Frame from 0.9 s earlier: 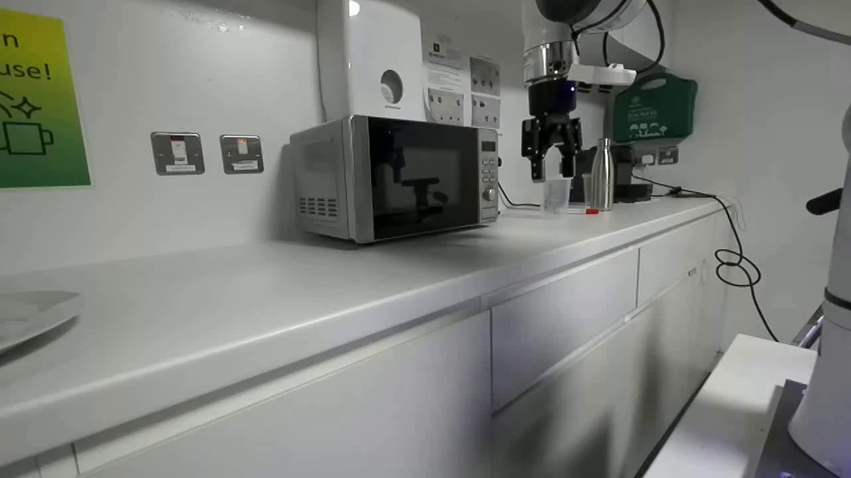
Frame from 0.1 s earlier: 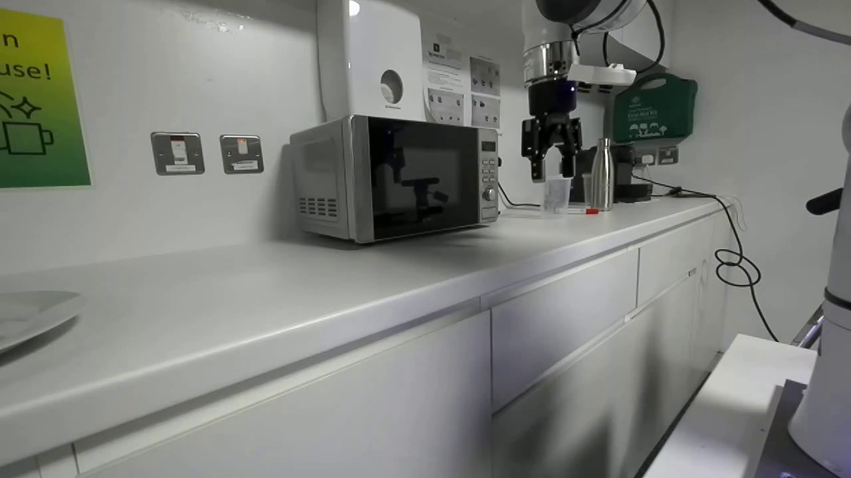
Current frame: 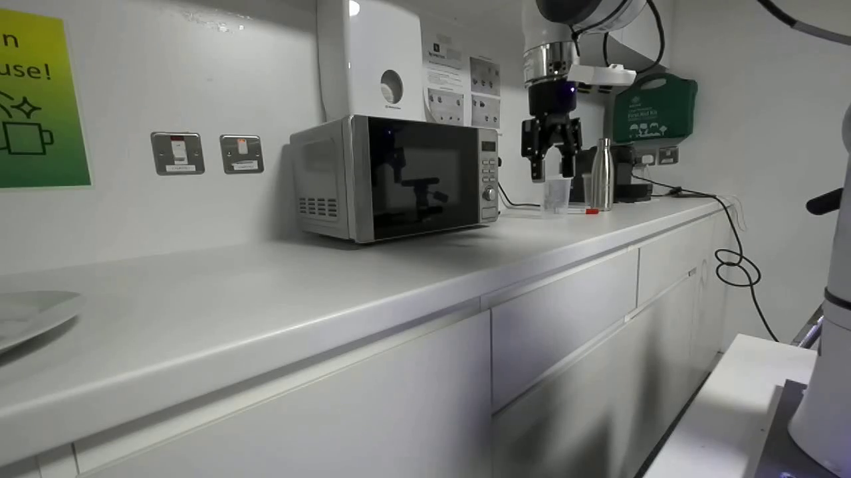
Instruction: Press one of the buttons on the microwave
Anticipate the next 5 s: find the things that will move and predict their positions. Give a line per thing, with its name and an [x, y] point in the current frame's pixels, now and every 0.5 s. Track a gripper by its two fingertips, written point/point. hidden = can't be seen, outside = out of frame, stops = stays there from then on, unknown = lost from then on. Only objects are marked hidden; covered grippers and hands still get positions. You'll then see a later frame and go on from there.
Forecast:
gripper: [566, 177]/[539, 183] [550, 183]/[522, 192] [524, 186]/[509, 192] [503, 174]/[503, 175] [492, 167]/[491, 168] [493, 166]/[492, 166] [492, 165]/[491, 165] [493, 158]/[492, 158] [520, 180]/[519, 180] [517, 180]/[517, 180] [507, 185]/[507, 185]

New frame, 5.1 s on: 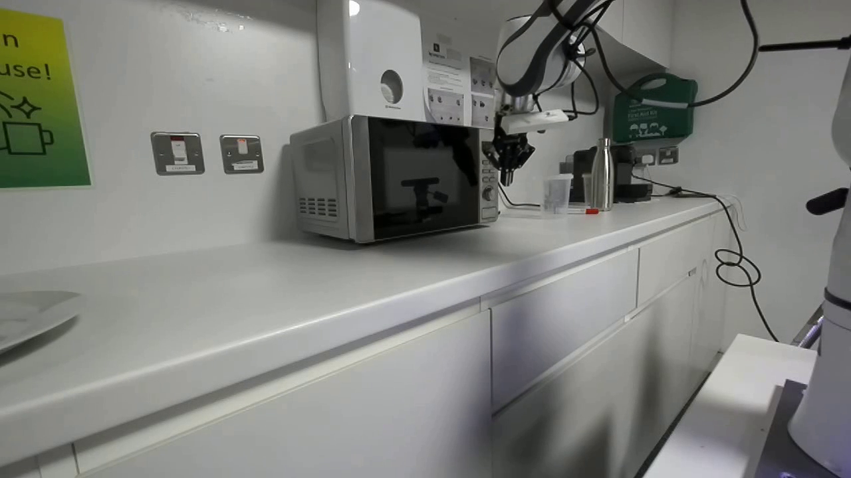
gripper: [506, 185]/[506, 185] [501, 179]/[500, 179] [500, 177]/[500, 177] [501, 178]/[501, 179] [501, 180]/[501, 180] [497, 181]/[497, 181] [496, 181]/[495, 181] [497, 180]/[497, 180] [493, 191]/[492, 191] [516, 190]/[516, 190] [527, 167]/[527, 167]

